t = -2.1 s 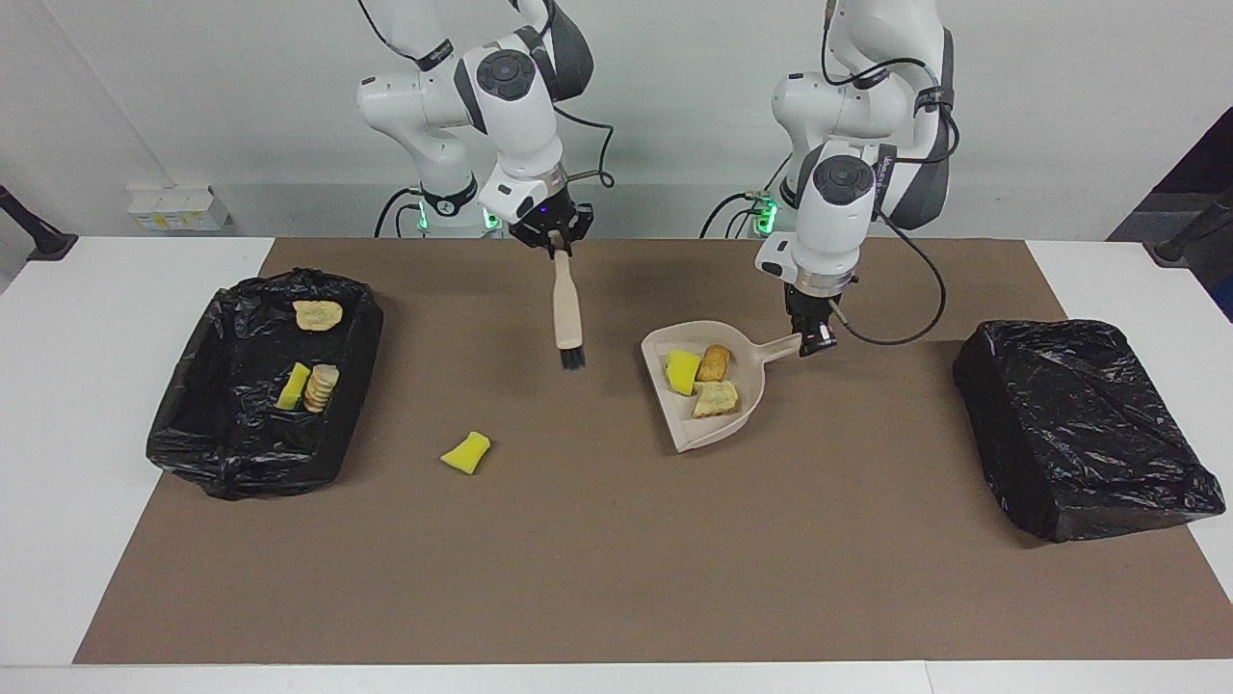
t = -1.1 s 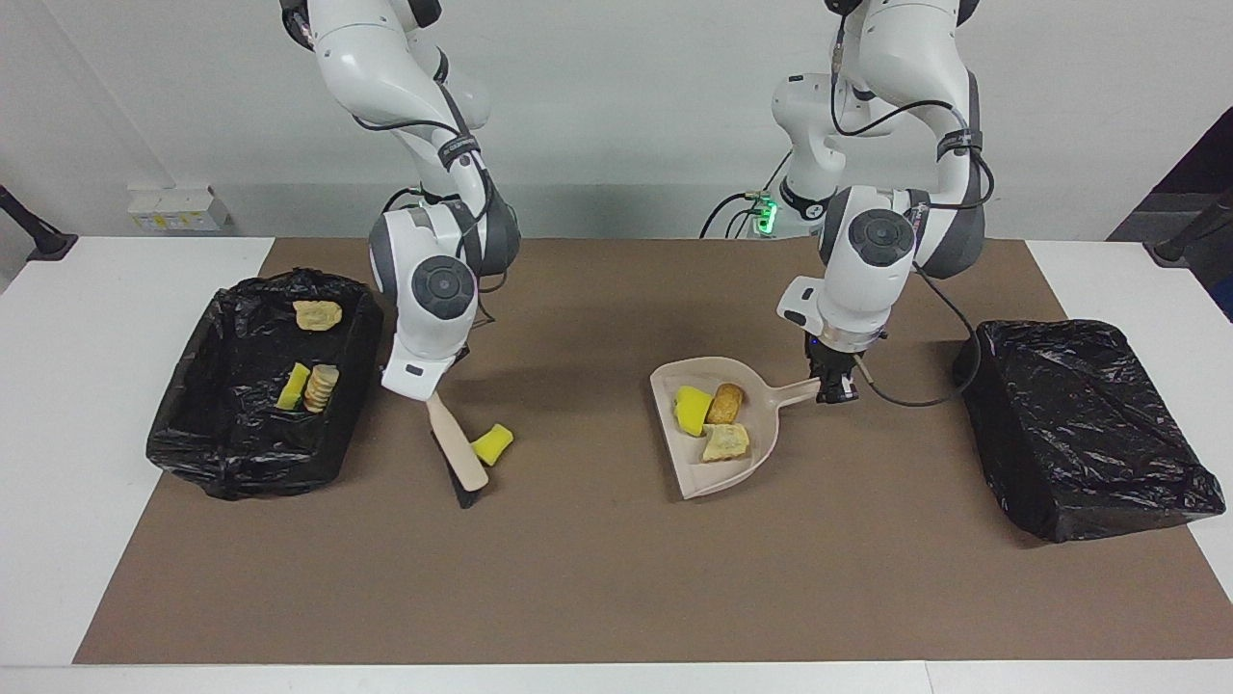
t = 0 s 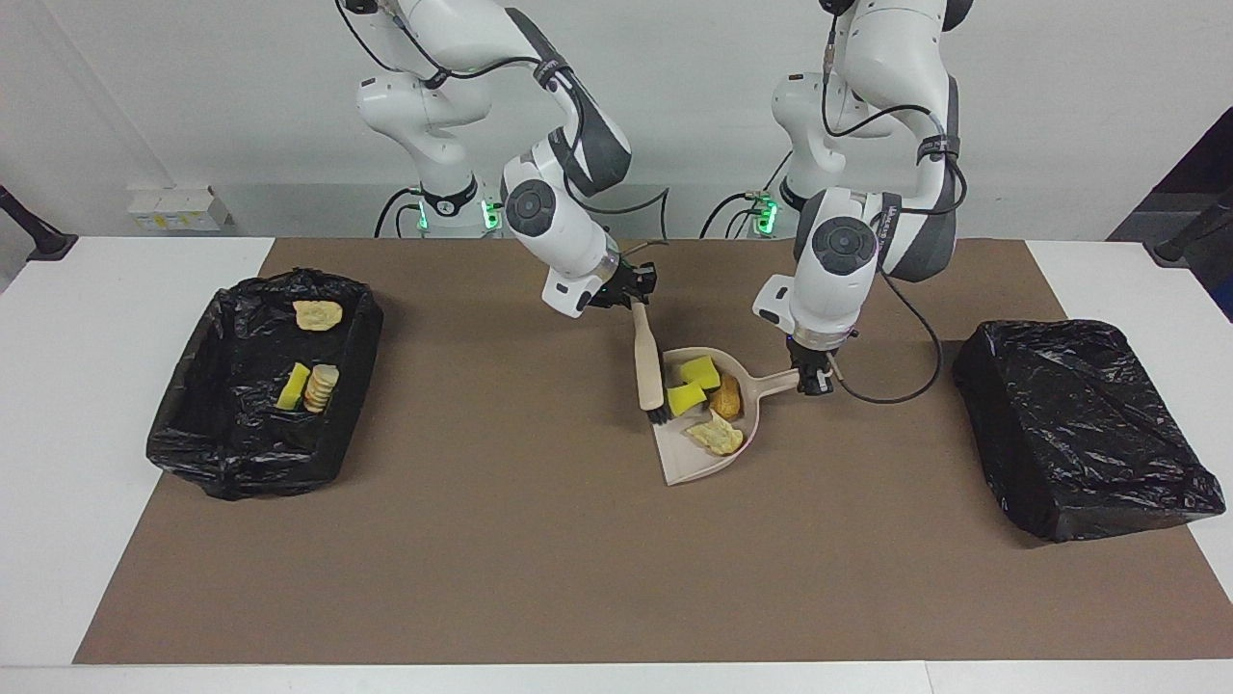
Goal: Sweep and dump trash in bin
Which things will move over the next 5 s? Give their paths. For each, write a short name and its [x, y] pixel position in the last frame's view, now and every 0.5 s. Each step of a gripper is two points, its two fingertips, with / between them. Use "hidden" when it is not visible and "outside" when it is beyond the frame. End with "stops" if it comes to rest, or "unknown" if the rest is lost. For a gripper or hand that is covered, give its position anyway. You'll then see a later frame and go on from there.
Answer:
beige hand brush: [647, 357] [591, 342] [538, 341] [530, 341] [561, 355] [635, 346] [638, 328] [630, 306] [626, 295] stops
beige dustpan: [705, 409] [707, 405] [744, 403] [751, 399] [760, 413] [737, 401] [739, 400] [745, 401] [855, 407] [1006, 414] [1115, 416]
yellow sponge piece: [686, 397] [652, 412] [657, 411] [657, 411] [657, 411] [688, 412] [696, 413] [703, 413] [815, 419] [966, 423] [1074, 421]
yellow sponge piece: [699, 372] [692, 378] [727, 376] [734, 370] [743, 384] [721, 374] [723, 373] [728, 374] [828, 378] [968, 382] [1072, 382]
brown potato-like food piece: [726, 397] [723, 391] [759, 391] [766, 388] [776, 398] [751, 389] [752, 388] [757, 389] [866, 392] [1017, 395] [1125, 395]
pale bread piece: [715, 436] [717, 432] [753, 432] [761, 426] [772, 438] [743, 426] [744, 425] [750, 426] [867, 431] [1027, 435] [1140, 434]
robot's left gripper: [796, 374]/[802, 390] [800, 375]/[806, 391] [846, 378]/[852, 394] [862, 378]/[868, 395] [831, 382]/[836, 398] [829, 376]/[833, 392] [836, 379]/[841, 395] [880, 385]/[886, 401] [1010, 381]/[1024, 397] [1170, 363]/[1190, 379] outside
robot's right gripper: [631, 308]/[643, 304] [567, 292]/[581, 288] [521, 285]/[536, 283] [527, 299]/[541, 297] [584, 311]/[597, 309] [637, 295]/[650, 292] [624, 270]/[637, 267] [614, 233]/[627, 232] [614, 247]/[626, 245] [614, 256]/[626, 255] [615, 259]/[628, 257]

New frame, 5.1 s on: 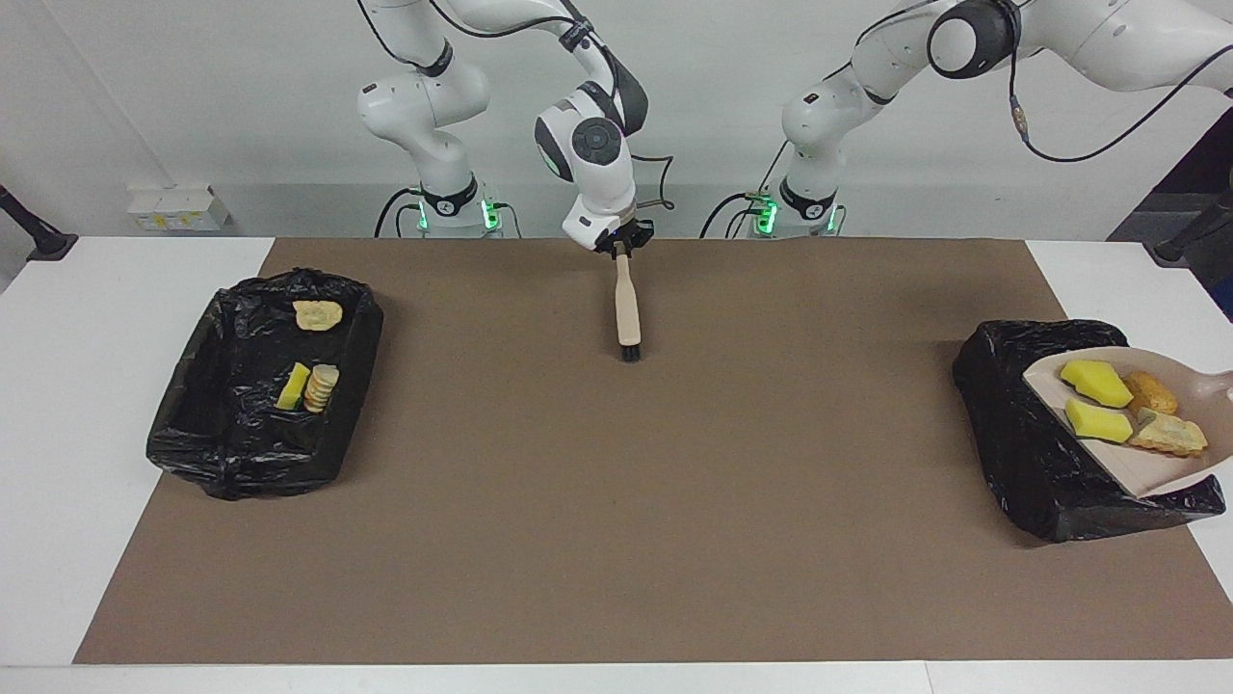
beige dustpan: [1141, 416] [1156, 394] [1169, 364] [1174, 345] [1168, 339] [1117, 346] [971, 378] [844, 424] [718, 481] [681, 500] [663, 501]
yellow sponge piece: [1098, 420] [1060, 411] [1049, 409] [1048, 409] [1048, 408] [1050, 407] hidden [1050, 407] stops
yellow sponge piece: [1096, 382] [1098, 357] [1037, 368] [1025, 374] [1025, 374] [1025, 374] hidden [1025, 374] stops
brown potato-like food piece: [1150, 395] [1146, 365] [1071, 361] [1092, 362] [1098, 360] hidden [1100, 362] stops
pale bread piece: [1166, 434] [1137, 409] [1105, 405] [1104, 399] [1107, 416] [1112, 435] stops
robot's left gripper: outside outside outside outside outside outside [1034, 332]/[1047, 349] [837, 354]/[853, 366] [733, 378]/[752, 384] [682, 395]/[701, 397] [638, 403]/[656, 403]
robot's right gripper: [615, 260]/[627, 259] [615, 263]/[628, 262] [606, 261]/[647, 256] [547, 298]/[597, 295] [489, 306]/[544, 309] [356, 282]/[421, 287] [274, 227]/[343, 235] [273, 227]/[342, 233] [266, 205]/[336, 208] stops

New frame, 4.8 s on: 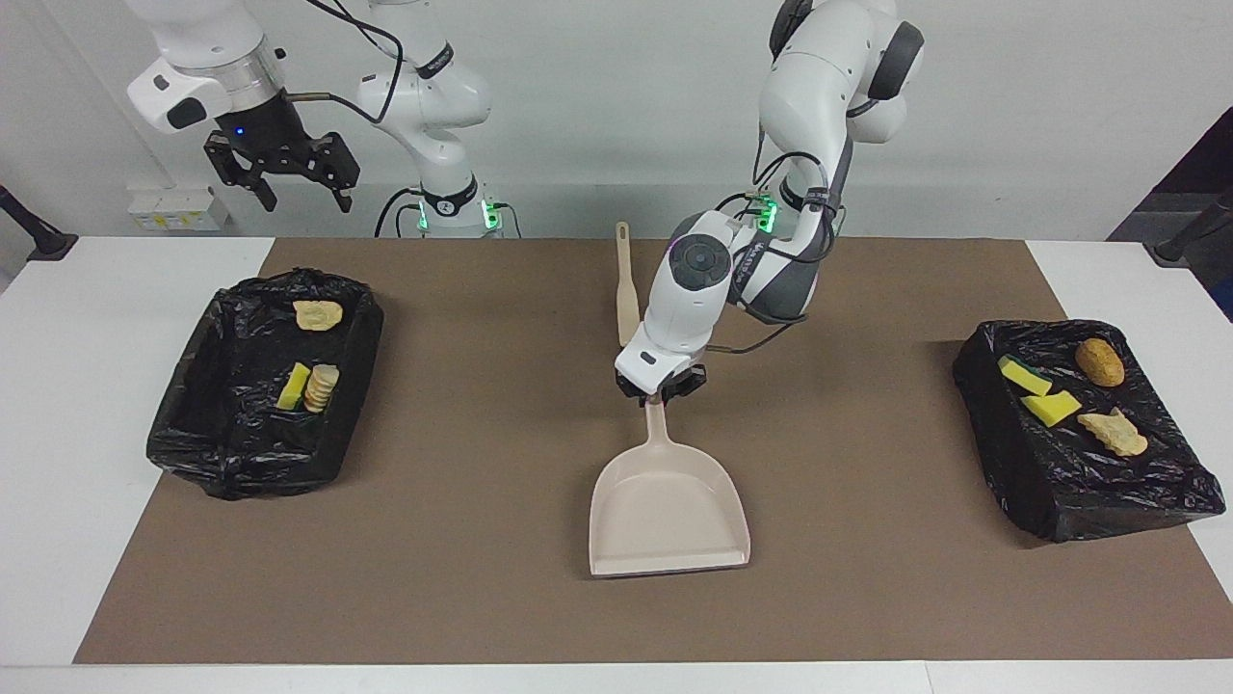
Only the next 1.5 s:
robot's left gripper: [642, 404]/[660, 403] [631, 396]/[663, 395] [747, 373]/[804, 374] [899, 313]/[965, 316]

